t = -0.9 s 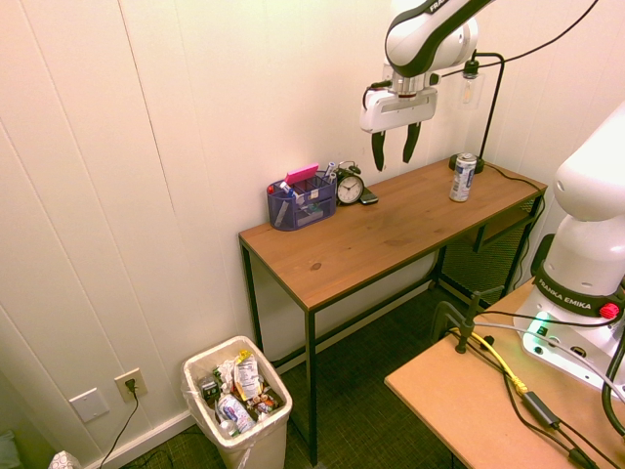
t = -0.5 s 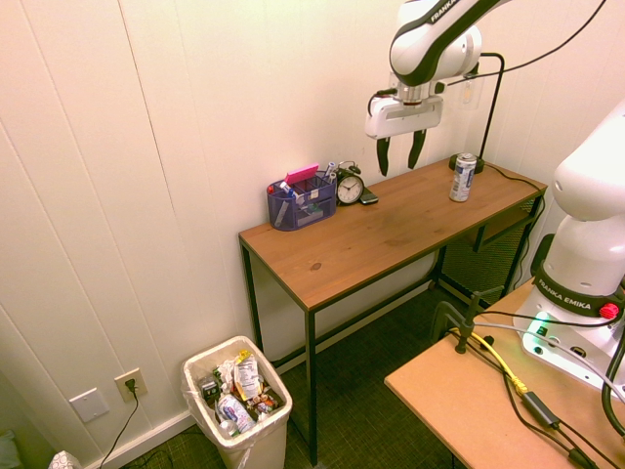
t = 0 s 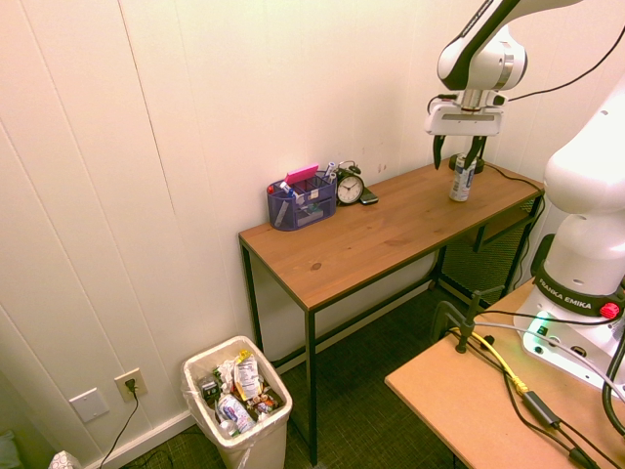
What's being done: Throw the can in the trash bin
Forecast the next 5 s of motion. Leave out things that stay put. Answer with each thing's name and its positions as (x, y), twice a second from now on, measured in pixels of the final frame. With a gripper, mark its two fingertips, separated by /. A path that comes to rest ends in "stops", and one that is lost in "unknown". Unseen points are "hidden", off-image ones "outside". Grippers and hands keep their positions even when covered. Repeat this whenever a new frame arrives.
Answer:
white and blue drink can: (463, 178) (463, 178) (463, 178) (460, 178) (456, 178) (442, 163) (370, 126) (308, 154) (249, 191) (195, 236) (225, 377)
robot gripper: (436, 169)/(465, 170) (450, 176)/(477, 177) (446, 174)/(476, 175) (447, 176)/(471, 177) (448, 178)/(466, 179) (435, 164)/(450, 165) (359, 129)/(380, 130) (297, 158)/(319, 156) (238, 198)/(261, 192) (181, 234)/(206, 225) (160, 220)/(201, 209)

